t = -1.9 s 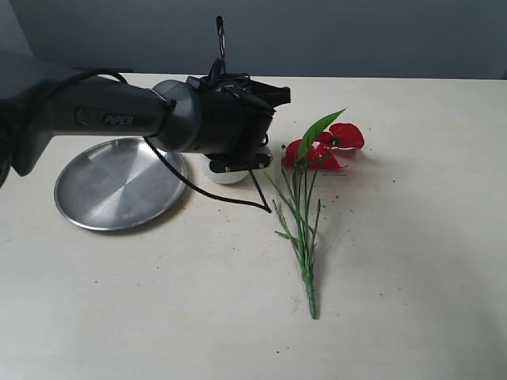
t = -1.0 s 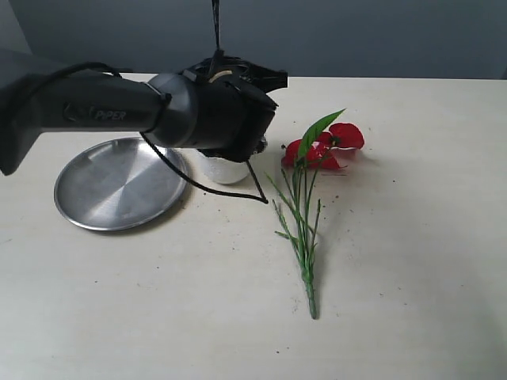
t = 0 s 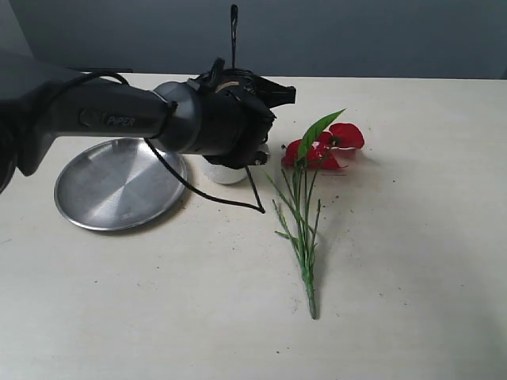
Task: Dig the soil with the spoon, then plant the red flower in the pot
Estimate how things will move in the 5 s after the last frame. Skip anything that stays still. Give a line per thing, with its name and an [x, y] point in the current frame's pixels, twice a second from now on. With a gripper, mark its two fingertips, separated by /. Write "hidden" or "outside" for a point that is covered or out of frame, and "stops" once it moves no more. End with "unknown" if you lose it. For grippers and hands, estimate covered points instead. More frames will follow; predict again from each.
metal spoon with fork tines: [232, 83] [224, 85] [220, 83] [222, 73] [216, 71] [226, 70] [227, 79] [227, 85] [223, 82] [226, 73] [221, 73]
black robot gripper: [230, 86]/[235, 86] [222, 89]/[227, 89] [217, 87]/[223, 87] [219, 76]/[225, 76] [214, 74]/[219, 74] [223, 73]/[229, 73] [225, 82]/[231, 82] [224, 88]/[230, 88] [221, 85]/[227, 85] [223, 76]/[229, 76] [219, 76]/[224, 76]

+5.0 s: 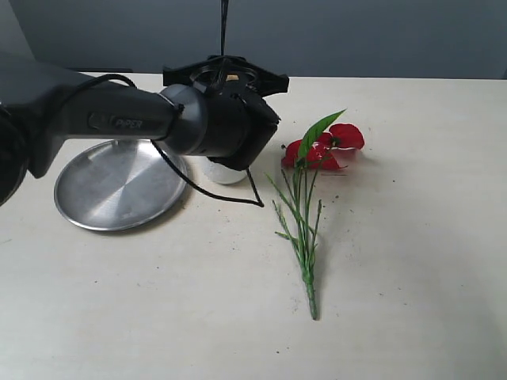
metal spoon with fork tines: [221, 73] [225, 81] [234, 87] [230, 83] [232, 73] [236, 69] [247, 73] [259, 74] [262, 55] [259, 27] [263, 4]
black robot gripper: [219, 76]/[224, 76] [223, 84]/[228, 84] [231, 90]/[237, 90] [227, 86]/[233, 86] [229, 76]/[235, 77] [234, 71]/[239, 73] [245, 72]/[250, 76] [257, 72]/[261, 76] [261, 52]/[264, 57] [259, 24]/[259, 30] [265, 2]/[261, 6]

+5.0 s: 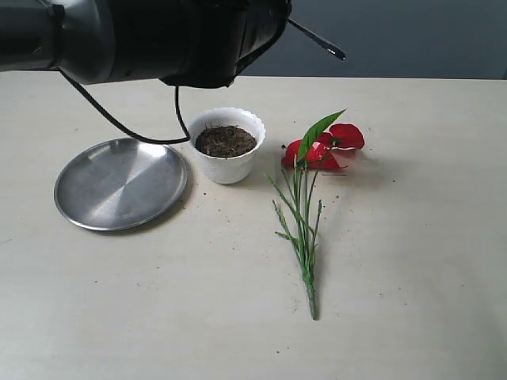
metal spoon with fork tines: [263, 4] [218, 6] [148, 8] [74, 6] [47, 2] [49, 2] [51, 2] [42, 2] [34, 2] stops
black robot gripper: [265, 2]/[261, 6] [220, 4]/[215, 6] [151, 5]/[145, 6] outside outside outside outside outside outside outside outside

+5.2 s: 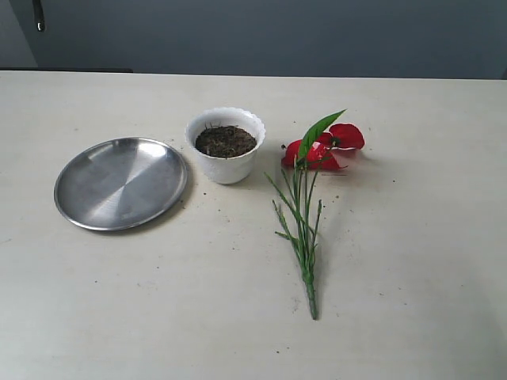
metal spoon with fork tines: [36, 1] hidden hidden [64, 2] [64, 14] [82, 58] [96, 105] [99, 133] [109, 158] [120, 173] [117, 169]
black robot gripper: outside outside outside outside outside [85, 53]/[78, 54] [99, 114]/[93, 115] [102, 138]/[95, 139] [112, 159]/[106, 160] [124, 176]/[118, 178] [121, 170]/[115, 172]

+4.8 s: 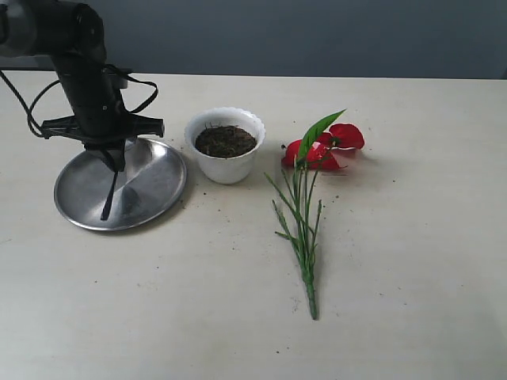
metal spoon with fork tines: [117, 169] [117, 169] [122, 176] [124, 179] stops
black robot gripper: [121, 170]/[115, 172] [121, 170]/[115, 172] [125, 178]/[119, 179] [126, 180]/[120, 182] [135, 185]/[116, 185] [115, 162]/[108, 163] outside outside outside outside outside

